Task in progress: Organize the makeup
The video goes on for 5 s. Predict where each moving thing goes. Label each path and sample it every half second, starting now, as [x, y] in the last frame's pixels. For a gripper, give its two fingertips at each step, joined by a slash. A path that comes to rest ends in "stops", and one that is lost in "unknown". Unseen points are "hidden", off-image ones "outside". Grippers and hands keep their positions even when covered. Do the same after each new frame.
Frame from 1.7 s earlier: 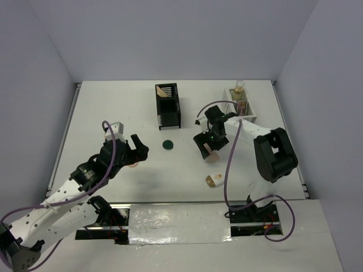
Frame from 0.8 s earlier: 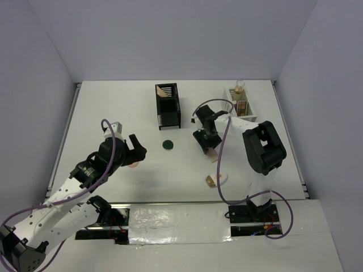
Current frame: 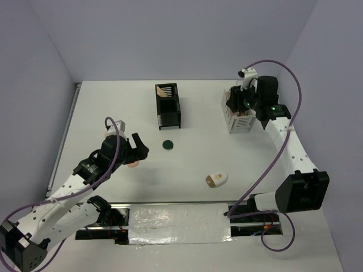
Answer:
pink rectangular makeup palette: [235, 106] [240, 106] [242, 108] stops
white tube with gold cap: [217, 180] [217, 180] [217, 180] [217, 180] [217, 180] [217, 180] [216, 179] [212, 178] [197, 151] [176, 99] [173, 88]
robot's left gripper: [130, 152]/[147, 148] [131, 152]/[148, 148] [131, 152]/[148, 148] [156, 151]/[156, 151] [205, 153]/[215, 162] [219, 169]/[226, 183] [216, 169]/[224, 183] [216, 170]/[222, 181] [195, 152]/[205, 161] [171, 88]/[184, 92] [169, 78]/[179, 81]
robot's right gripper: [227, 103]/[236, 99] [240, 98]/[249, 97] [238, 98]/[250, 97] [240, 103]/[243, 101] [236, 120]/[249, 110] [252, 117]/[266, 111] [251, 118]/[264, 111] [250, 118]/[264, 111] [251, 119]/[258, 114] [242, 123]/[243, 122] [237, 128]/[238, 127]

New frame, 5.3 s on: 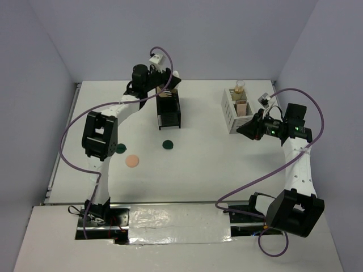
white tube with gold cap: [172, 80] [166, 82] [166, 86] [167, 90] [168, 94] stops
robot's left gripper: [171, 75]/[180, 79] [163, 75]/[172, 79] [162, 75]/[171, 79] [162, 80]/[173, 85] [161, 64]/[166, 66] [133, 87]/[146, 91] [109, 120]/[127, 121] [109, 139]/[126, 139] stops
robot's right gripper: [237, 129]/[238, 128] [236, 130]/[239, 127] [235, 131]/[239, 127] [234, 132]/[239, 126] [221, 142]/[228, 128] [204, 138]/[210, 125] [177, 142]/[182, 132] [169, 139]/[177, 132] [168, 149]/[173, 144] [167, 147]/[172, 141] [166, 143]/[172, 136]

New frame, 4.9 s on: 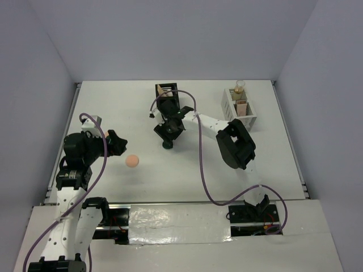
dark green round puff: [168, 144] [167, 144] [167, 144] [168, 146] [170, 146] [172, 117] [175, 103] [172, 103] [170, 109] [169, 114] [168, 116]
robot's left gripper: [109, 139]/[126, 140] [109, 139]/[126, 140] [109, 139]/[126, 140] [109, 139]/[126, 140] [109, 139]/[126, 140] [109, 139]/[126, 140] [109, 139]/[126, 140] [109, 140]/[126, 140] [111, 140]/[126, 140] [119, 149]/[128, 146] [120, 161]/[132, 156]
robot's right gripper: [167, 144]/[173, 137] [165, 142]/[171, 136] [166, 143]/[170, 137] [167, 146]/[169, 142] [170, 148]/[170, 148] [169, 118]/[169, 118] [174, 98]/[174, 98] [170, 100]/[170, 100] [165, 107]/[174, 98] [190, 108]/[196, 98] [203, 119]/[206, 115]

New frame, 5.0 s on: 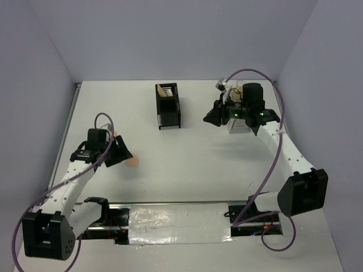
peach round puff: [132, 161] [132, 161] [132, 161] [132, 161] [140, 150] [160, 107] [171, 98] [169, 115] stops
robot's left gripper: [120, 161]/[132, 156] [126, 161]/[135, 158] [124, 158]/[131, 156] [127, 159]/[132, 158] [138, 149]/[138, 149] [160, 103]/[160, 103] [167, 95]/[170, 94] [165, 98]/[170, 98] [139, 103]/[142, 102] [110, 148]/[121, 142] [111, 152]/[121, 146]
robot's right gripper: [203, 119]/[206, 115] [206, 119]/[209, 114] [207, 119]/[210, 115] [208, 118]/[212, 114] [209, 118]/[213, 114] [210, 118]/[213, 115] [210, 119]/[213, 115] [210, 119]/[214, 115] [209, 124]/[216, 115] stops

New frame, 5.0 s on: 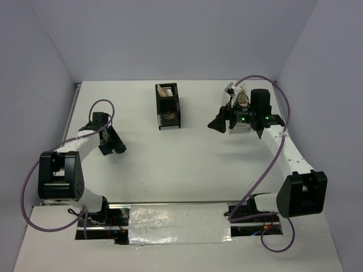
dark green round puff: [120, 148] [120, 148] [121, 147] [130, 131] [159, 107] [167, 100] [168, 103] [167, 111] stops
robot's left gripper: [112, 152]/[121, 146] [114, 148]/[119, 145] [118, 146]/[118, 146] [126, 128]/[126, 128] [157, 102]/[157, 102] [165, 97]/[165, 96] [163, 99]/[167, 98] [162, 99]/[162, 99] [117, 111]/[126, 109] [96, 138]/[108, 130] [101, 142]/[109, 136]

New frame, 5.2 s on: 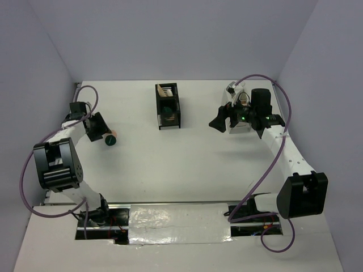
dark green round puff: [111, 140] [111, 141] [112, 144] [112, 148] [125, 138] [153, 113] [167, 96] [167, 101] [168, 104] [169, 109] hidden
robot's left gripper: [102, 137]/[110, 132] [107, 139]/[114, 135] [107, 142]/[114, 139] [108, 144]/[111, 143] [116, 138]/[116, 138] [157, 99]/[157, 99] [168, 92]/[168, 92] [164, 96]/[168, 96] [161, 97]/[170, 96] [150, 95]/[150, 95] [98, 124]/[110, 122]
robot's right gripper: [209, 124]/[220, 114] [209, 124]/[220, 114] [209, 124]/[220, 114] [209, 124]/[220, 114] [209, 124]/[219, 114] [213, 120]/[213, 120] [213, 120]/[213, 119] [212, 119]/[214, 117] [210, 120]/[214, 116] [184, 122]/[188, 114] [129, 137]/[134, 123]

